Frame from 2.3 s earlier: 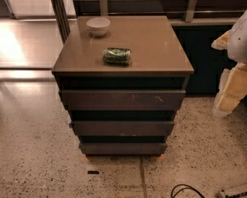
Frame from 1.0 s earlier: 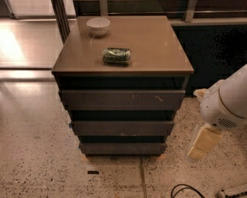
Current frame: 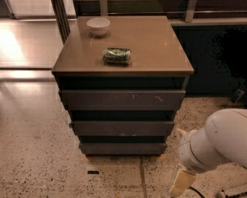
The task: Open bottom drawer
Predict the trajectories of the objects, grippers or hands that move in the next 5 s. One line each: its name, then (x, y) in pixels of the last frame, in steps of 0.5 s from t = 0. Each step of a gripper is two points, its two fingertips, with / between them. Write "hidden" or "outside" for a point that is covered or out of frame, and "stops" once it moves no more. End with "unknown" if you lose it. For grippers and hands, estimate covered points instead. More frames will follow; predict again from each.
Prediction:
robot gripper with yellow fingers: (178, 130)/(173, 195) (169, 131)/(166, 192) (158, 133)/(158, 188) (147, 137)/(150, 188) (145, 144)/(147, 196) (145, 142)/(144, 194) (142, 141)/(140, 191) (138, 142)/(136, 190) (133, 147)/(132, 190) stops

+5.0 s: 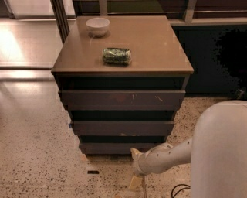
robot gripper with yellow fingers: (131, 148)/(131, 189) (129, 155)/(128, 193) (127, 157)/(127, 194) (126, 159)/(124, 196) (125, 156)/(123, 192) (125, 152)/(122, 186) (122, 146)/(120, 178) (121, 144)/(119, 175) (120, 141)/(118, 172) (120, 141)/(120, 170) (120, 143)/(121, 172)

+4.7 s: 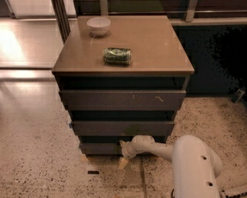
dark gray drawer: (123, 147) (123, 147) (123, 147) (124, 147) (124, 146) (123, 147) (123, 147) (123, 150) (123, 152) (123, 154) (123, 157)
robot gripper with yellow fingers: (120, 141)/(120, 169) (121, 144)/(121, 173) (121, 144)/(121, 172) (120, 142)/(121, 170) (120, 140)/(120, 167) (120, 140)/(119, 168) (120, 141)/(120, 169) (121, 144)/(121, 172) (121, 146)/(121, 175) (121, 149)/(121, 179) (121, 156)/(121, 187)

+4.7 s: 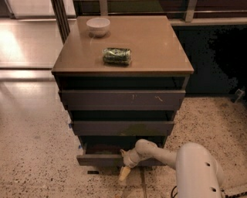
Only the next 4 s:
dark gray drawer: (122, 155) (123, 158) (123, 159) (123, 160) (123, 161) (123, 163) (123, 165) (123, 166) (123, 168)
robot gripper with yellow fingers: (121, 150)/(121, 180) (121, 158)/(121, 190) (121, 162)/(121, 195) (121, 163)/(121, 196) (122, 164)/(121, 196) (122, 168)/(121, 196) (122, 170)/(122, 196) (122, 172)/(123, 196) (122, 176)/(123, 196)

